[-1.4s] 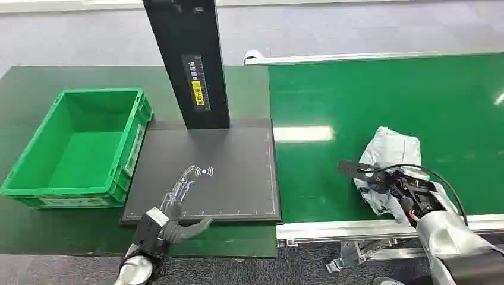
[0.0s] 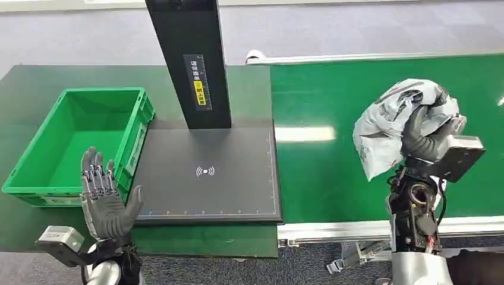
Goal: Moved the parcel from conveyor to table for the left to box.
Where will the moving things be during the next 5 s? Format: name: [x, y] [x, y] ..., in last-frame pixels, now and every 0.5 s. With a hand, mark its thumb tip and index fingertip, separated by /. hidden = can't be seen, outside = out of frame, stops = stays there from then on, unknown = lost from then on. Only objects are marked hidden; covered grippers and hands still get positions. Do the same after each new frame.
white plastic parcel: [405, 127] [240, 175] [207, 185] [214, 179] [225, 184] [227, 186] [228, 188] [218, 194] [194, 172] [152, 137] [109, 110]
left robot hand: [139, 187]/[91, 149] [143, 180]/[99, 144] [145, 180]/[102, 144] [148, 181]/[107, 146] [191, 198]/[160, 154] [206, 207]/[190, 165] [200, 202]/[192, 182] [176, 189]/[167, 181] [155, 163]/[148, 154] [133, 132]/[121, 119] [105, 107]/[86, 93]
right robot hand: [422, 107]/[438, 95] [234, 191]/[244, 177] [195, 210]/[199, 191] [223, 195]/[227, 142] [266, 185]/[269, 125] [286, 185]/[290, 127] [286, 186]/[293, 139] [288, 186]/[302, 145] [287, 186]/[303, 147] [283, 187]/[297, 146] [277, 189]/[290, 146]

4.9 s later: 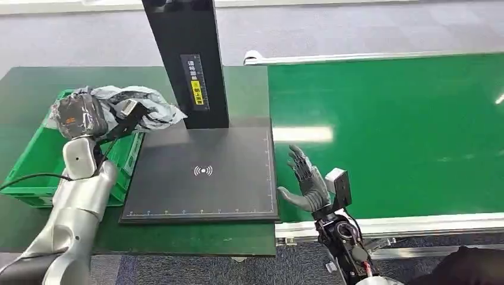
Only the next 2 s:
white plastic parcel: [114, 111] [90, 107] [82, 110] [97, 121] [102, 124]
left robot hand: [112, 108]/[93, 94] [76, 104]/[57, 90] [62, 104]/[42, 83] [76, 107]/[52, 72] [80, 109]/[53, 67]
right robot hand: [279, 188]/[291, 146] [272, 195]/[283, 149] [268, 199]/[278, 151] stops

